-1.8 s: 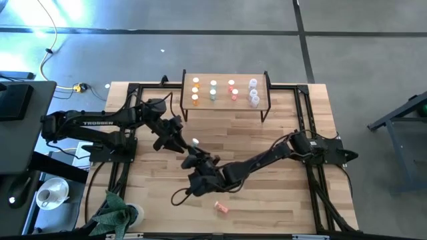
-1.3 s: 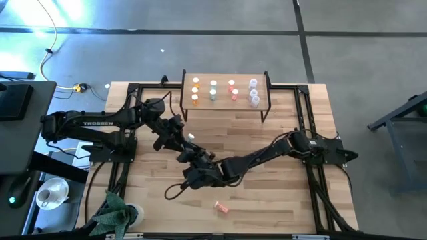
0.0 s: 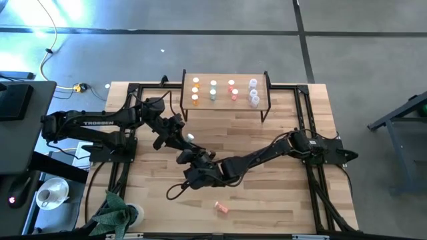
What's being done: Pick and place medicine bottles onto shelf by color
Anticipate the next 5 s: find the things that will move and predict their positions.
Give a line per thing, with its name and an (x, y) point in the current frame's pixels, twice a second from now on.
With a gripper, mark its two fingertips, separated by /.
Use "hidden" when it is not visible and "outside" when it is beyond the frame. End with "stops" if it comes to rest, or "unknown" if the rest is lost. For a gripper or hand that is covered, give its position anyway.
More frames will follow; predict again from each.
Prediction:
green medicine bottle: (189, 139) (189, 137) (189, 132) (188, 120) (188, 118) hidden (188, 124) (189, 131) (190, 140) (189, 151) (189, 154)
robot's left gripper: (188, 148)/(186, 150) (188, 148)/(186, 150) (188, 139)/(186, 141) (190, 127)/(188, 130) (190, 125)/(188, 128) (190, 126)/(188, 128) (190, 125)/(188, 128) (192, 134)/(190, 138) (193, 141)/(191, 145) (192, 153)/(189, 157) (193, 156)/(190, 160)
robot's right gripper: (187, 141)/(184, 140) (187, 141)/(184, 140) (190, 138)/(185, 136) (185, 125)/(183, 120) (190, 94)/(193, 86) (187, 99)/(190, 90) (189, 101)/(193, 90) (192, 112)/(195, 102) (194, 137)/(195, 126) (192, 155)/(190, 145) (189, 156)/(187, 146)

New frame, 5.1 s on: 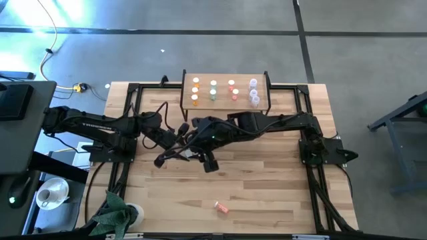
green medicine bottle: (189, 154) (188, 153) (187, 153) (190, 152) hidden hidden hidden (216, 109) (217, 103) (215, 101) (213, 101)
robot's left gripper: (193, 156)/(190, 160) (194, 155)/(191, 159) (195, 153)/(192, 157) (196, 149)/(191, 158) (189, 136)/(184, 147) (186, 137)/(181, 148) stops
robot's right gripper: (189, 157)/(187, 147) (189, 158)/(187, 147) (188, 155)/(187, 151) (190, 153)/(189, 149) (195, 135)/(195, 130) (204, 114)/(205, 109) (204, 114)/(205, 110) (209, 112)/(210, 109) (215, 104)/(217, 101) (210, 100)/(212, 97) (211, 103)/(213, 100)

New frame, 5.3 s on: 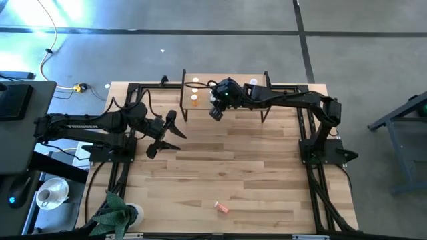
robot's right gripper: (212, 102)/(213, 99) (212, 103)/(214, 100) (211, 104)/(213, 101) (211, 105)/(214, 100) (209, 104)/(213, 98) (209, 103)/(213, 97) (210, 111)/(214, 104) (217, 113)/(222, 106) (213, 111)/(217, 104) (212, 110)/(216, 104) (216, 126)/(220, 119)

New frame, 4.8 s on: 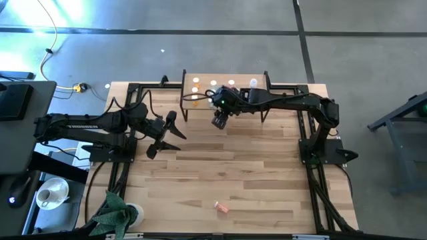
robot's right gripper: (215, 114)/(219, 107) (219, 150)/(222, 142) (224, 181)/(228, 174) (221, 208)/(224, 199) (221, 212)/(223, 203) (223, 211)/(226, 203) (226, 203)/(228, 198) (227, 205)/(229, 196) (226, 204)/(226, 194) (225, 205)/(224, 196) (222, 202)/(222, 198)

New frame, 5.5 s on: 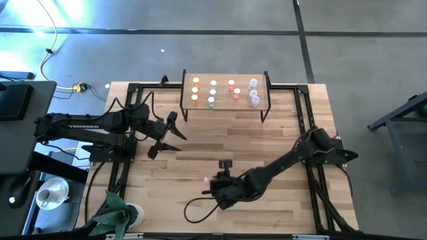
pink medicine bottle: (211, 181) (208, 159) (200, 156) (192, 158) (185, 157) (183, 151) (182, 150) (183, 151) (189, 151) (192, 154) (193, 162)
robot's left gripper: (186, 140)/(181, 150) (192, 147)/(187, 157) (198, 149)/(192, 159) (193, 152)/(185, 163) (191, 151)/(183, 162) (190, 147)/(182, 159) (189, 149)/(185, 156) (189, 151)/(185, 156) (195, 149)/(192, 154) (197, 154)/(194, 158) (194, 163)/(192, 167)
robot's right gripper: (214, 182)/(214, 179) (212, 155)/(213, 151) (199, 159)/(201, 154) (195, 166)/(197, 161) (187, 159)/(187, 154) (184, 153)/(184, 149) (184, 153)/(184, 148) (184, 154)/(185, 149) (200, 158)/(202, 147) (211, 164)/(212, 153) (206, 171)/(204, 160)

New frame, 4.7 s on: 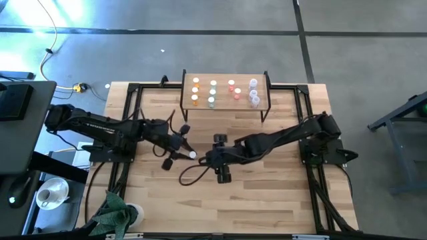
pink medicine bottle: (193, 155) (193, 166) (195, 170) (196, 173) (196, 174) (196, 173) (197, 173) (202, 168) (206, 162) (211, 153) (220, 123)
robot's left gripper: (196, 155)/(194, 159) (195, 166)/(192, 170) (198, 172)/(196, 177) (200, 173)/(198, 178) (201, 173)/(198, 177) (201, 173)/(198, 177) (201, 173)/(198, 177) (201, 173)/(198, 177) (204, 164)/(199, 174) (196, 160)/(192, 170) (191, 157)/(187, 168)
robot's right gripper: (210, 165)/(209, 155) (205, 178)/(201, 168) (199, 180)/(195, 170) (197, 183)/(193, 173) (197, 180)/(192, 170) (196, 178)/(192, 167) (197, 177)/(194, 171) (197, 177)/(195, 171) (199, 175)/(197, 170) (207, 158)/(206, 152) (216, 123)/(217, 117)

